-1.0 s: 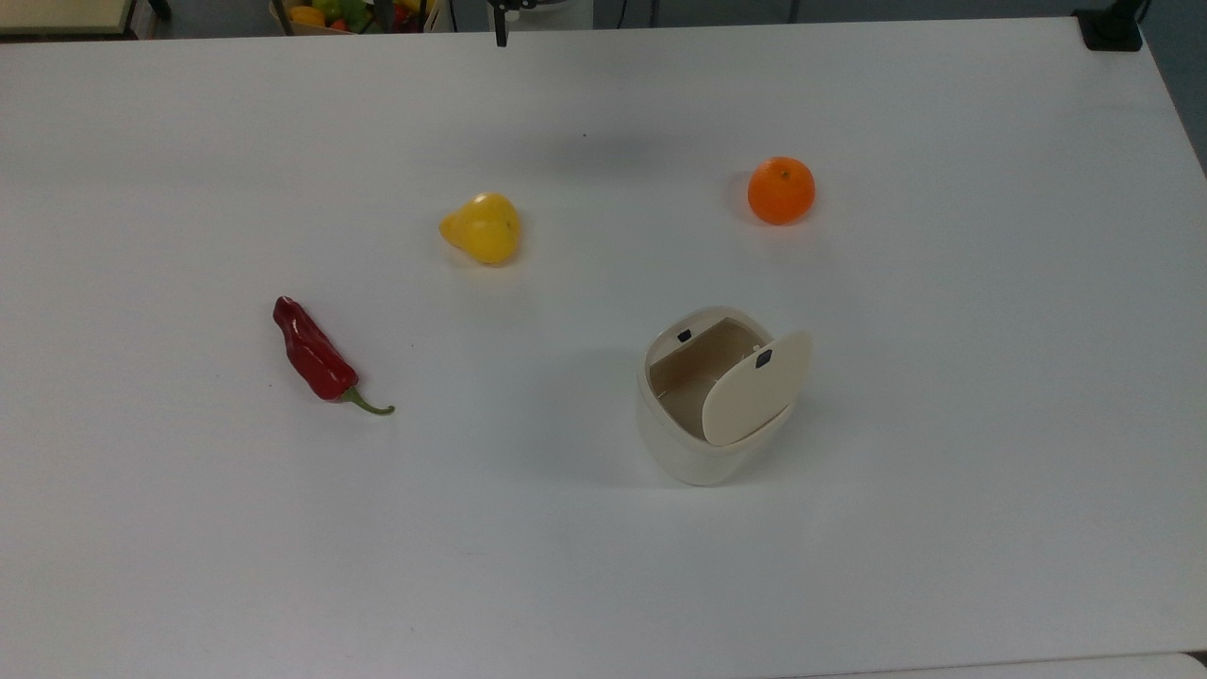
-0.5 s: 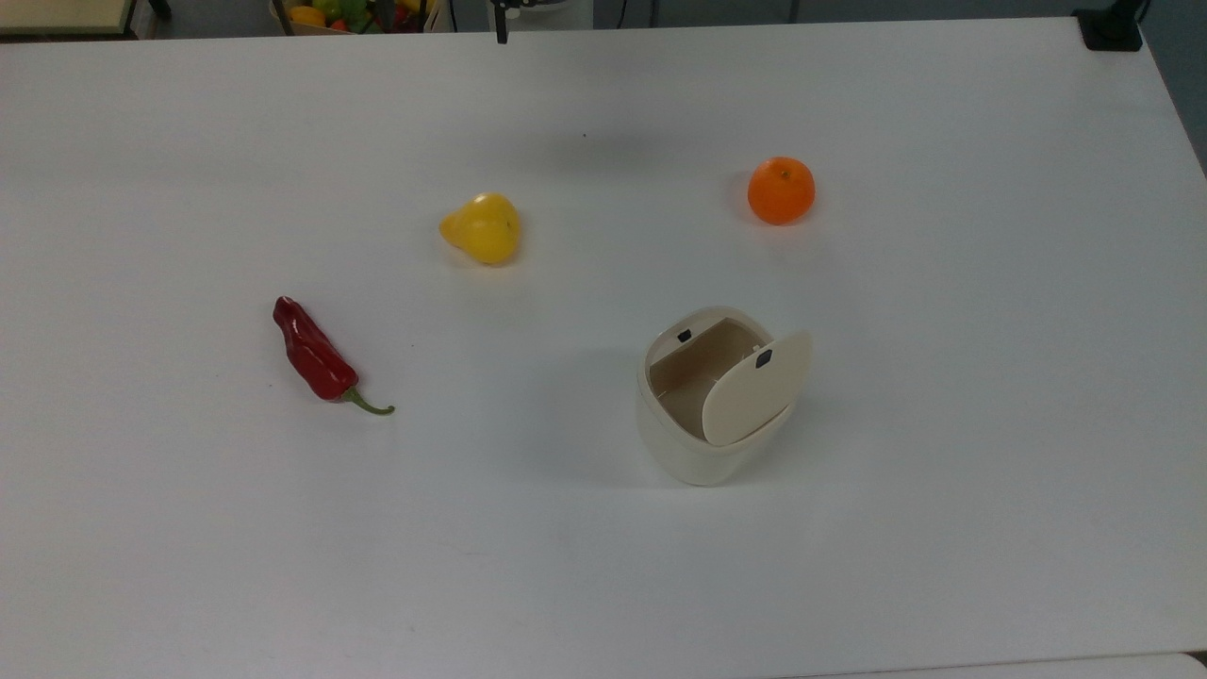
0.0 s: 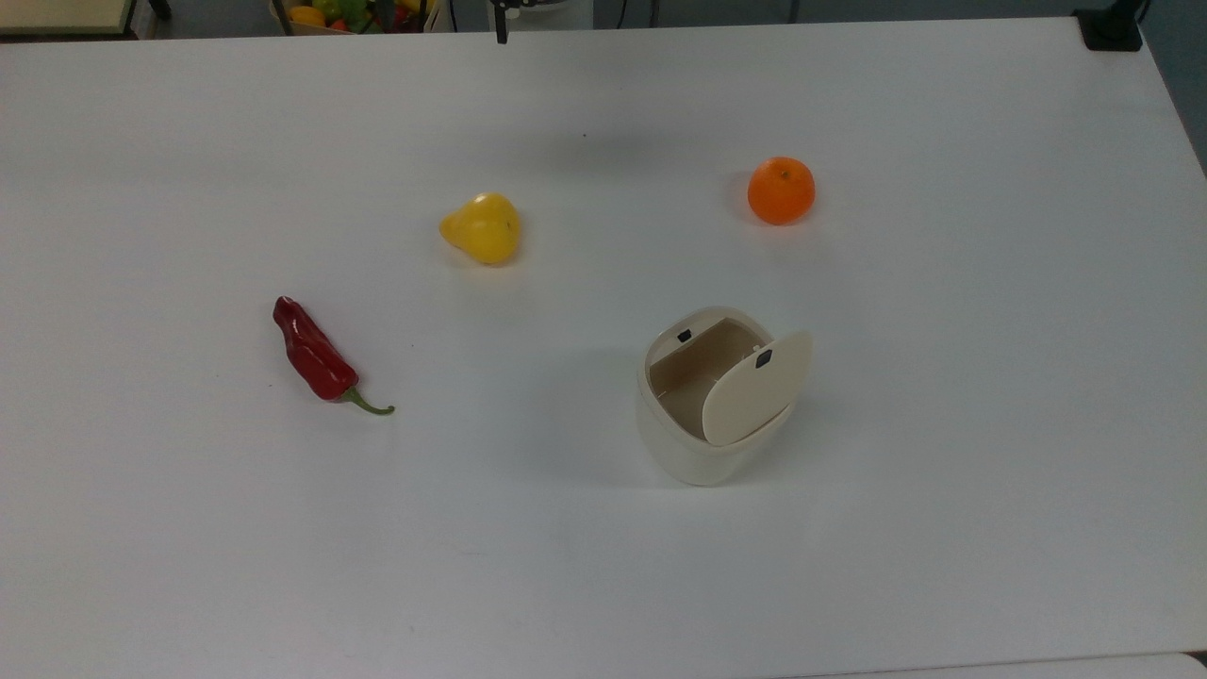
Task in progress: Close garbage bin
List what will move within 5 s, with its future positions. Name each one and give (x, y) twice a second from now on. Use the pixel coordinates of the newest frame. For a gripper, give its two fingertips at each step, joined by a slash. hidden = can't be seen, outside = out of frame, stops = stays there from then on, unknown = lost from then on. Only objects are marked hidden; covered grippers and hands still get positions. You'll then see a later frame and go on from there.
gripper: (402, 30)/(504, 45) (406, 34)/(495, 48) (448, 49)/(451, 50) (449, 50)/(450, 50) (444, 78)/(445, 79) (461, 133)/(462, 134) (556, 204)/(557, 204) (655, 281)/(656, 281) (741, 337)/(742, 337) (793, 391)/(794, 390) (794, 387)/(795, 387)

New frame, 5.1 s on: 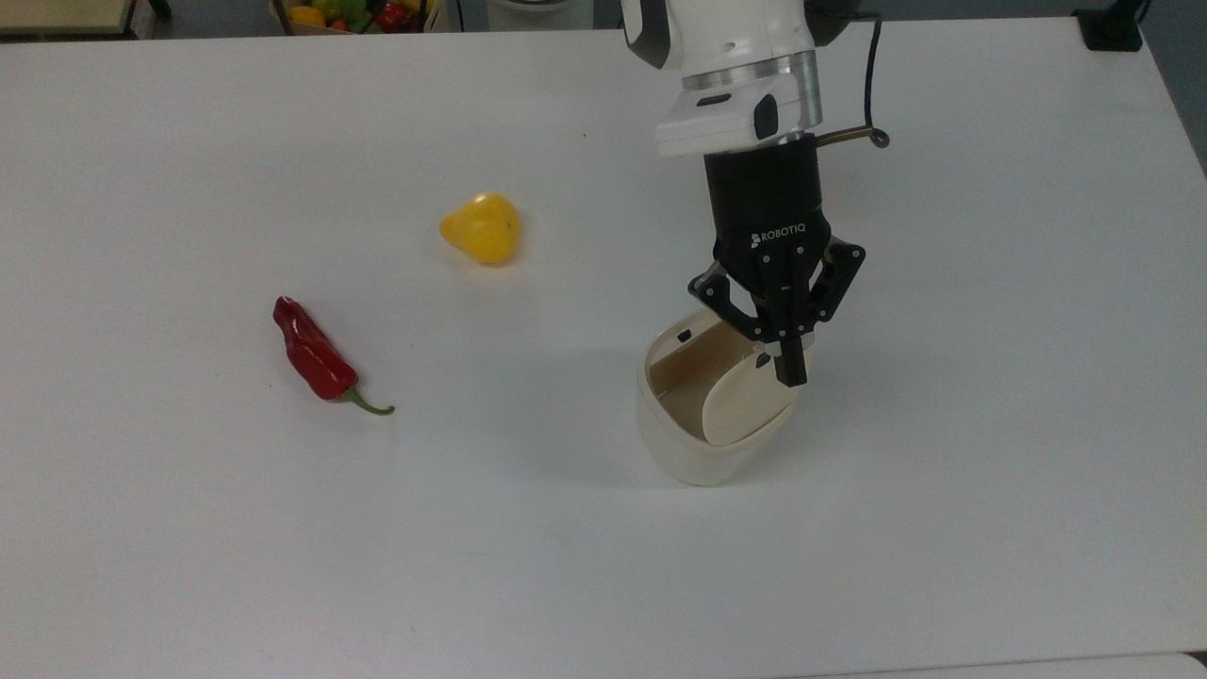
cream garbage bin lid: (756, 390) (755, 390) (744, 381) (733, 376) (724, 374) stops
gripper: (793, 387)/(794, 386) (784, 387)/(785, 386) (761, 371)/(762, 371) (737, 355)/(738, 355) (711, 347)/(711, 347) (705, 357)/(705, 357) (705, 357)/(705, 357) (701, 336)/(702, 336) (619, 229)/(620, 229) (506, 119)/(507, 119) (433, 70)/(473, 74)

